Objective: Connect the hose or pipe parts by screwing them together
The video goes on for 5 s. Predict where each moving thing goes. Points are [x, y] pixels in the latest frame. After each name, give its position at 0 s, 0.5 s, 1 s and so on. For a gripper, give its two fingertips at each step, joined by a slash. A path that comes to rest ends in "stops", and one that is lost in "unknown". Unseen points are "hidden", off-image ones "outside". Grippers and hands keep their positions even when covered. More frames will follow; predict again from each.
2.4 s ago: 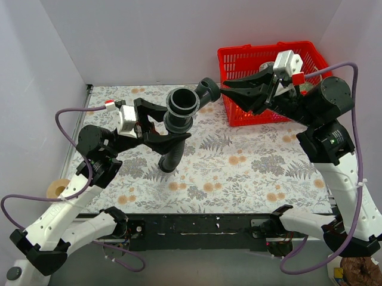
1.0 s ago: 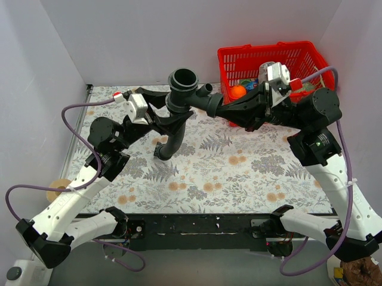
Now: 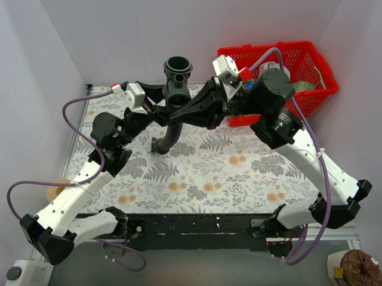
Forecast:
grey Y-shaped pipe fitting: [177, 85] [173, 92] [179, 107] [186, 120] [188, 123] [188, 114] [192, 109] [198, 110] [205, 116] [210, 132] [211, 136]
grey corrugated hose: [170, 131] [175, 135] [175, 142] [174, 150] [173, 151] [167, 146] [163, 142] [162, 141] [161, 143] [161, 150] [160, 152]
robot's left gripper: [180, 87]/[190, 99] [188, 99]/[196, 113] [191, 110]/[196, 126] [197, 128]/[198, 146] [196, 127]/[196, 145] [195, 119]/[199, 136] [185, 101]/[194, 117] [183, 100]/[194, 115] [197, 127]/[202, 142] [201, 137]/[203, 153] [200, 140]/[200, 157]
robot's right gripper: [169, 116]/[169, 116] [158, 115]/[158, 112] [192, 122]/[192, 85] [189, 127]/[190, 91] [189, 133]/[188, 108] [194, 127]/[201, 104] [186, 105]/[199, 92] [183, 102]/[203, 94] [199, 108]/[221, 96] [200, 108]/[200, 108] [198, 105]/[198, 105]

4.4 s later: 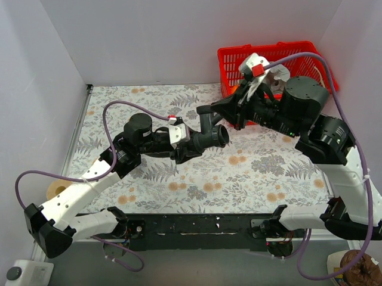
grey Y-shaped pipe fitting: [210, 130] [210, 136] [213, 134] [216, 128] [213, 124] [211, 120] [210, 111] [210, 109] [212, 111] [215, 120] [217, 133]
grey corrugated hose: [161, 150] [160, 153] [160, 151] [163, 148] [163, 145] [162, 144] [162, 139] [163, 138] [165, 141] [166, 146] [163, 150]
robot's left gripper: [200, 137]/[203, 152] [200, 141]/[201, 158] [200, 135]/[201, 153] [200, 123]/[204, 140] [199, 123]/[203, 141] [194, 118]/[198, 137] [193, 104]/[200, 122] [198, 101]/[206, 117] [204, 111]/[210, 127] [207, 126]/[210, 142] [205, 133]/[206, 152]
robot's right gripper: [210, 105]/[210, 105] [196, 105]/[196, 105] [200, 115]/[200, 115] [210, 113]/[210, 113] [219, 107]/[219, 106] [218, 107]/[218, 107] [218, 119]/[218, 119] [214, 125]/[214, 125] [200, 115]/[200, 115] [196, 107]/[196, 107] [202, 108]/[202, 108]

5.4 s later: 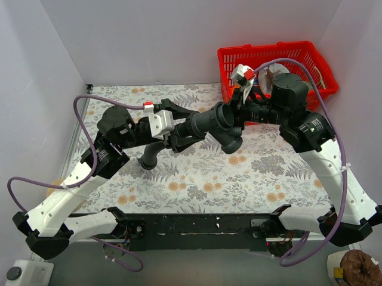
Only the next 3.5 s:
grey Y-shaped pipe fitting: [217, 125] [208, 102] [209, 112] [208, 127] [223, 148] [235, 156] [234, 151] [234, 150]
grey corrugated hose: [161, 144] [158, 134] [159, 138] [153, 155] [165, 161] [179, 164] stops
robot's left gripper: [199, 114]/[204, 132] [190, 93]/[200, 108] [198, 112]/[205, 127] [196, 136]/[202, 149] [208, 161]/[210, 173] [225, 154]/[229, 169] [221, 139]/[231, 159] [163, 105]/[187, 117]
robot's right gripper: [207, 120]/[207, 120] [212, 128]/[212, 128] [208, 117]/[209, 117] [232, 111]/[251, 103] [242, 121]/[265, 117] [242, 117]/[266, 115] [241, 109]/[266, 106] [222, 126]/[243, 122]

